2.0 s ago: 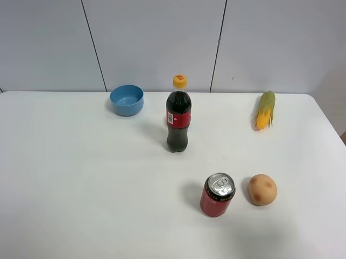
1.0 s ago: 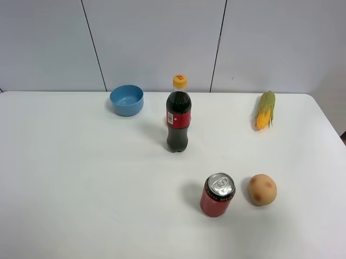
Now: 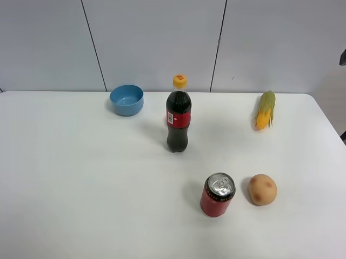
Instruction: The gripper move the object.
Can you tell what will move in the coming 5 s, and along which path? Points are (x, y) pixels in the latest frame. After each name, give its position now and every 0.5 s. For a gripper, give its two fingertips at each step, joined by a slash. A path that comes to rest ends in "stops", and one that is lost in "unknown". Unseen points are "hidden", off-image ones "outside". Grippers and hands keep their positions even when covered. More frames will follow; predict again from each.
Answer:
yellow corn cob with green husk: (265, 110) (265, 110) (265, 110) (265, 110) (265, 110) (270, 109) (283, 90) (236, 64) (161, 42) (104, 112) (115, 153)
black robot gripper: outside (304, 70)/(344, 81) (278, 90)/(312, 101) (261, 103)/(290, 114) (257, 108)/(283, 119) (262, 110)/(277, 116) (271, 92)/(291, 97) (226, 70)/(245, 66) (155, 53)/(171, 40) (104, 125)/(115, 111) (114, 164)/(124, 151)

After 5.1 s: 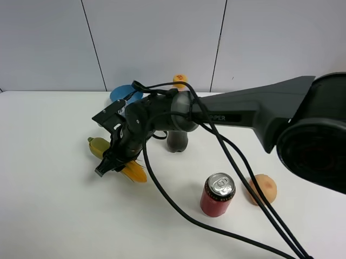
yellow corn cob with green husk: (117, 160) (119, 165) stops
black robot gripper: (116, 170)/(125, 158) (117, 176)/(126, 162) (117, 179)/(129, 161) (106, 147)/(122, 126) (91, 105)/(111, 80) (119, 20)/(135, 0) outside outside outside outside outside

